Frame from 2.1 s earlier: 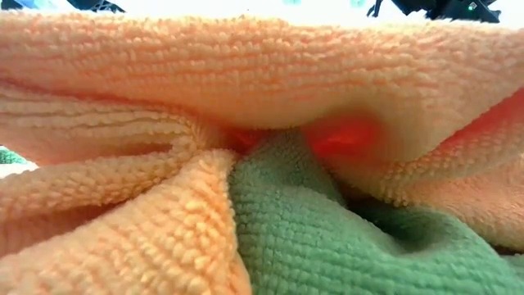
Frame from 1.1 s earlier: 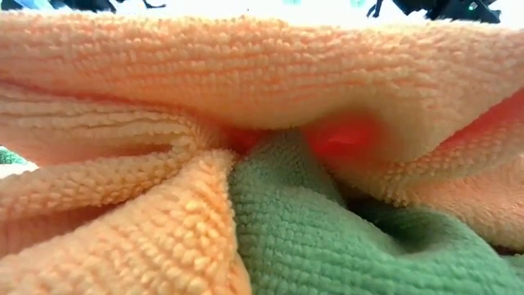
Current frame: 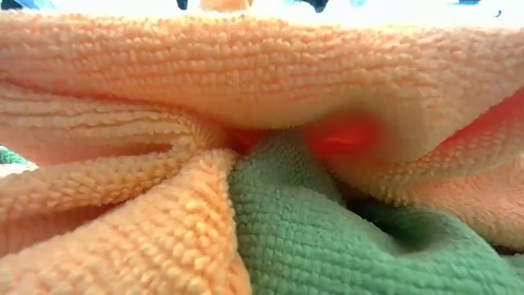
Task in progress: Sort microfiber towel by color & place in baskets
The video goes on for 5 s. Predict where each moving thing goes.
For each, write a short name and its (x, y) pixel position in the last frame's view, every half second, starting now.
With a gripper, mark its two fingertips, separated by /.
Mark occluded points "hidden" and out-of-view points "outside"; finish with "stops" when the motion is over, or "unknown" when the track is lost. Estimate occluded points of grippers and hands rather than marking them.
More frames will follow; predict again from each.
orange microfiber towel: (225, 20) (251, 16) (249, 16) (260, 12) (375, 12) (463, 12) (491, 7) hidden hidden hidden hidden

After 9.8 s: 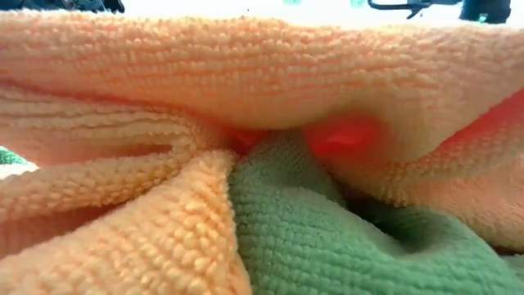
orange microfiber towel: hidden hidden hidden hidden (413, 29) (403, 16) (405, 10) hidden hidden hidden hidden
right gripper: (401, 53)/(430, 57) (405, 60)/(423, 63) (411, 57)/(416, 59) (413, 33)/(418, 34) (418, 4)/(423, 4) outside outside outside outside outside outside

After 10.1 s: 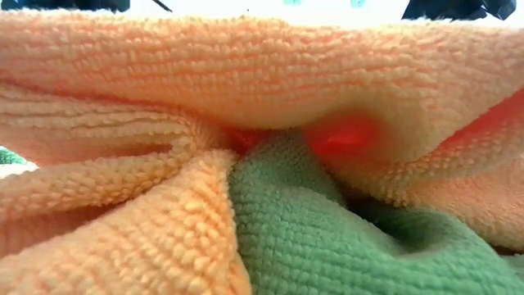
orange microfiber towel: hidden hidden hidden hidden hidden (116, 29) (122, 20) (128, 12) (164, 10) (212, 9) (212, 8)
left gripper: (111, 53)/(139, 49) (115, 57)/(143, 53) (119, 57)/(139, 53) (129, 57)/(134, 56) (123, 41)/(128, 39) (113, 12)/(119, 12) outside outside outside outside outside

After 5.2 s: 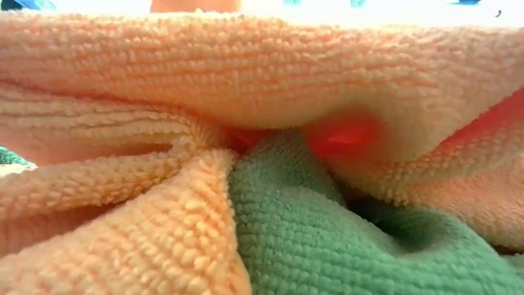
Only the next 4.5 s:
orange microfiber towel: (196, 8) (255, 8) (230, 9) (218, 11) (232, 14) (239, 17) (307, 13) (479, 8) hidden hidden

